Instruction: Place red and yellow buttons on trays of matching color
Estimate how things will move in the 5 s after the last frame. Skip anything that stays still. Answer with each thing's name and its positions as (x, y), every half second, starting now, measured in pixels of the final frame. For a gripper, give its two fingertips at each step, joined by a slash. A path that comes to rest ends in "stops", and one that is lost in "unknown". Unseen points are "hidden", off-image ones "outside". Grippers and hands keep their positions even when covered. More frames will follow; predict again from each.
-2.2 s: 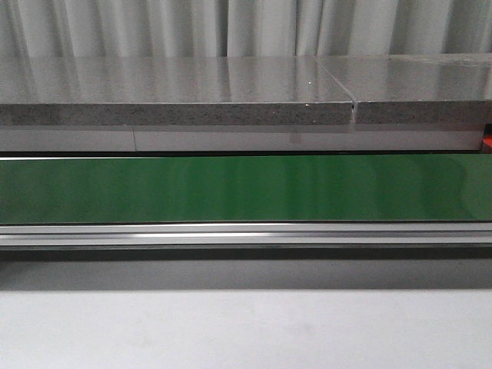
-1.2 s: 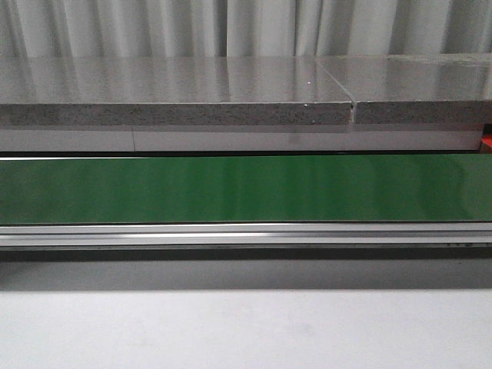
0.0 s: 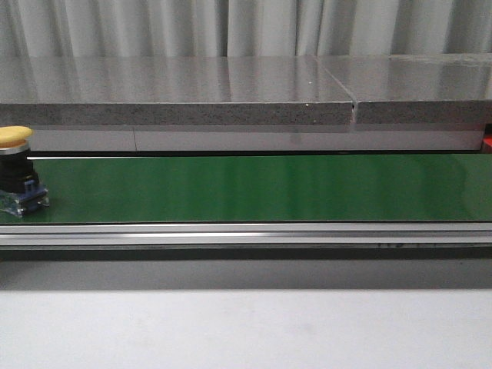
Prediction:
yellow mushroom push button: (18, 173) (40, 172) (65, 172) (89, 171) (114, 171) (142, 171) (169, 171) (195, 171) (223, 170) (246, 170) (269, 169)
red mushroom push button: hidden hidden hidden hidden hidden hidden hidden hidden (3, 181) (11, 172) (19, 162)

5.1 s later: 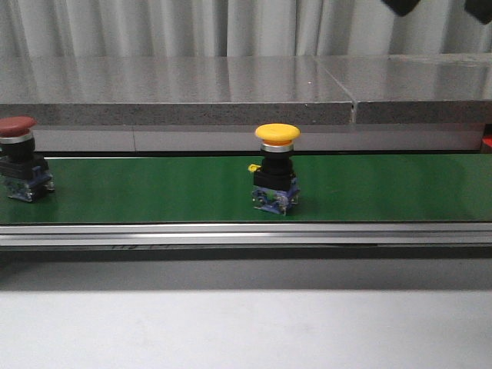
yellow mushroom push button: (276, 169) (303, 169) (321, 161) (363, 131) (423, 94) hidden hidden hidden hidden hidden hidden
red mushroom push button: (22, 160) (45, 159) (67, 159) (90, 159) (115, 159) (138, 158) (160, 158) (186, 158) (208, 158) (230, 158) (255, 157)
robot's right gripper: outside/(475, 1) (332, 108)/(387, 101) (299, 142)/(342, 133) (318, 91)/(349, 87) outside outside stops

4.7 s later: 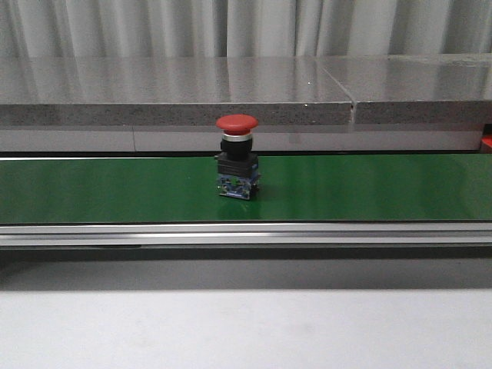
red mushroom push button: (238, 158) (263, 157) (284, 157) (311, 156) (335, 155) (380, 125) hidden hidden hidden hidden hidden
robot's right gripper: outside outside (477, 25)/outside (355, 74)/(400, 82) (318, 126)/(357, 130) (335, 132)/(357, 134) (490, 50)/outside outside outside outside outside

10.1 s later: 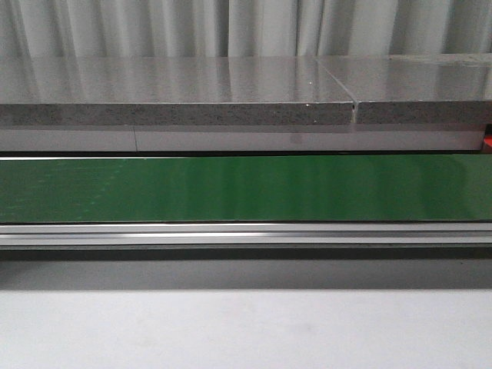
red mushroom push button: hidden hidden hidden hidden hidden hidden hidden (6, 161) (18, 160) (40, 158) (63, 158)

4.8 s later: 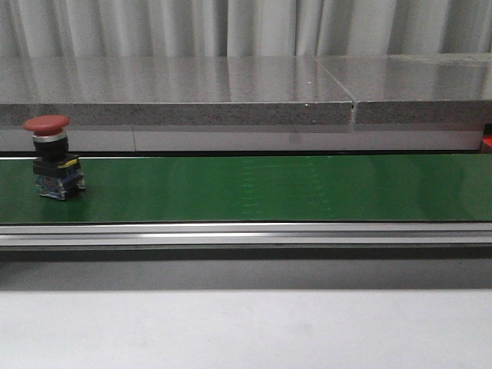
red mushroom push button: (55, 158) (75, 158) (100, 158) (126, 158) (148, 157) (171, 157) (194, 157) (217, 156) (241, 155) (273, 102) (383, 45)
yellow mushroom push button: hidden hidden hidden hidden hidden (1, 195) (6, 171) (17, 167) (40, 166) (64, 166) (90, 166)
robot's right gripper: outside outside outside outside outside outside (338, 18)/(393, 24) (256, 96)/(297, 89) (230, 135)/(260, 124) (239, 101)/(262, 97) (364, 1)/(392, 6)

